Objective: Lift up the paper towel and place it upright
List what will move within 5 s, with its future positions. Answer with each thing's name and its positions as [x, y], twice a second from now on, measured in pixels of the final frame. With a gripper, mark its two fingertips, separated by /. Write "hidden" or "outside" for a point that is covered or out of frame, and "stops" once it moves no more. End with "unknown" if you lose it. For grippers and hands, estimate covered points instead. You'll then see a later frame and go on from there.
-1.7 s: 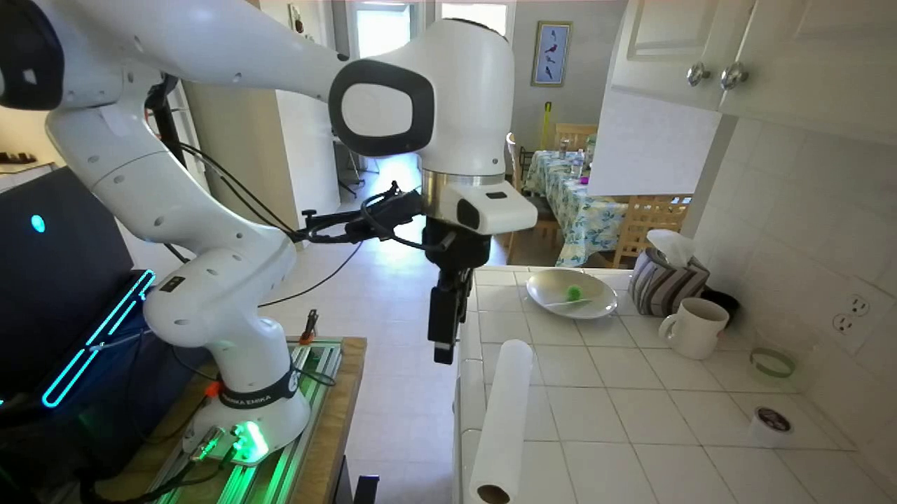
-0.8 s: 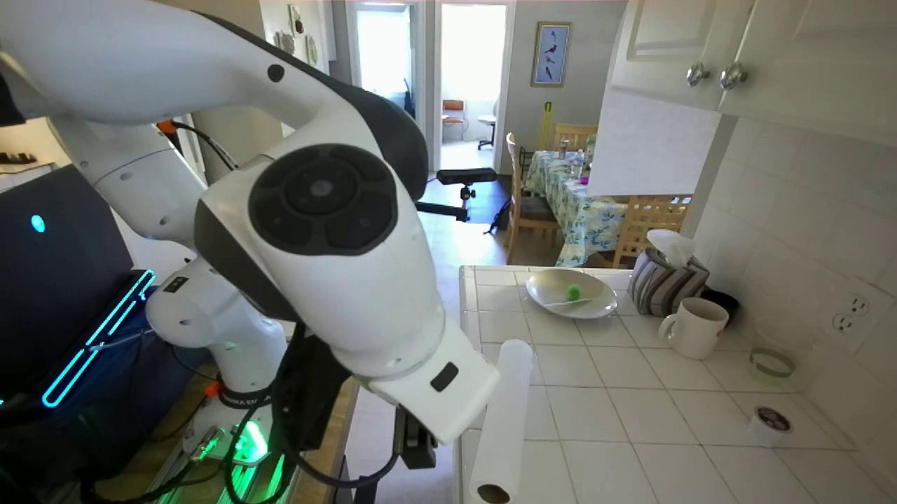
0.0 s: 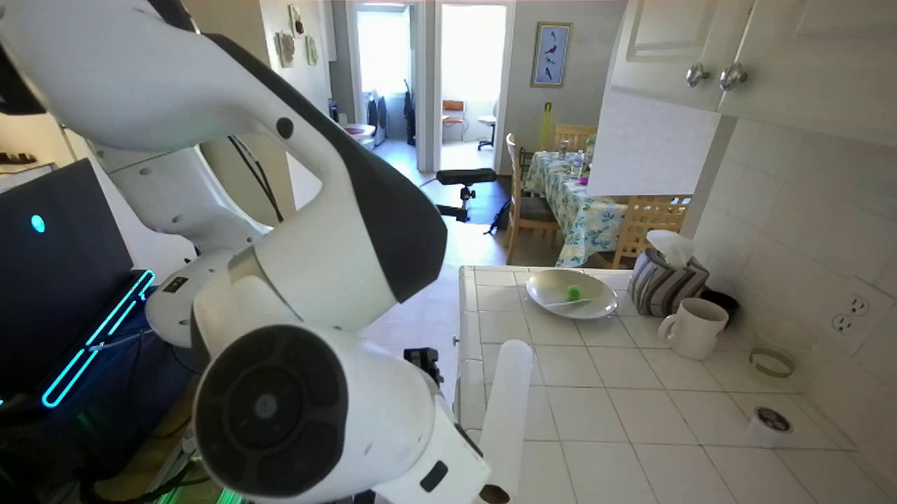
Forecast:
white paper towel roll: [505, 420] [505, 420] [505, 420] hidden hidden hidden hidden hidden hidden [482, 393] [498, 363]
gripper: [433, 461]/[433, 387] [457, 478]/[455, 404] [474, 498]/[473, 423] [486, 496]/[485, 425] [488, 491]/[488, 424] [489, 466]/[490, 414] [494, 436]/[493, 405] [498, 408]/[498, 402] [494, 402]/[494, 400] [493, 363]/[492, 361] [489, 318]/[489, 316]

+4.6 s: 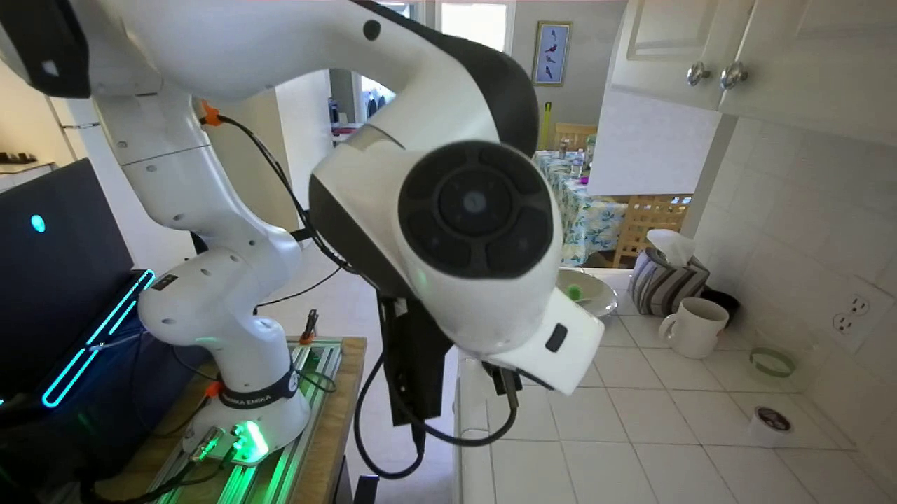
white paper towel roll: [482, 393] [501, 357] [519, 329] [537, 364] [552, 369] [552, 369] [557, 372] [563, 376] [567, 379] stops
gripper: [493, 354]/[492, 352] [491, 306]/[490, 304] [512, 245]/[511, 244] [540, 268]/[538, 267] [556, 282]/[554, 281] [558, 285]/[556, 284] [563, 302]/[562, 300] [569, 304]/[567, 302] [578, 313]/[559, 296] [585, 301]/[547, 270] [533, 256]/[506, 225]

